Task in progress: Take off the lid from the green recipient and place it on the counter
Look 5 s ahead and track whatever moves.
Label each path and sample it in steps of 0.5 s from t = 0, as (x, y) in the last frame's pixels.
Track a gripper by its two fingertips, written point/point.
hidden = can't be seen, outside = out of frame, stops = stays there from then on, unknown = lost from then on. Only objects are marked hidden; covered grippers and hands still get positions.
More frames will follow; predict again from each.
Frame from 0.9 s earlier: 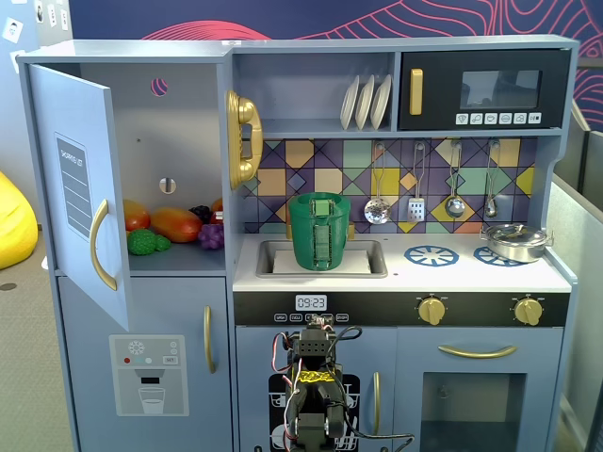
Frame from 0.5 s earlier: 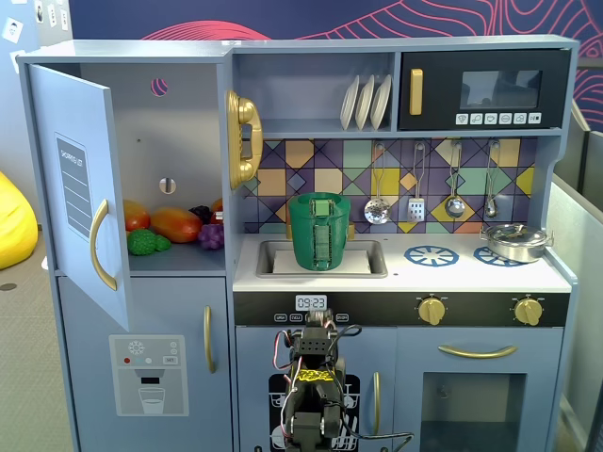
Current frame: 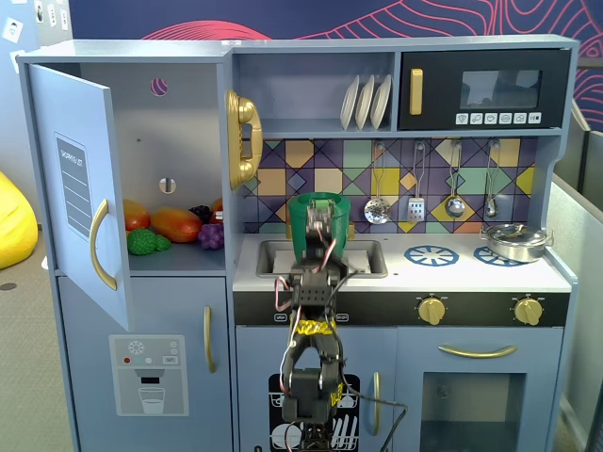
green round lid: (319, 204) (319, 204) (319, 204) (320, 201) (320, 187) (393, 193) (425, 241) (428, 255) stops
black robot gripper: (314, 250)/(324, 250) (303, 216)/(329, 217) (309, 206)/(333, 207) (311, 201)/(331, 202) (312, 187)/(332, 188) (378, 192)/(396, 195) (410, 239)/(427, 242) (411, 253)/(434, 258) (395, 250)/(418, 256) (351, 287)/(362, 291) (320, 327)/(327, 328)

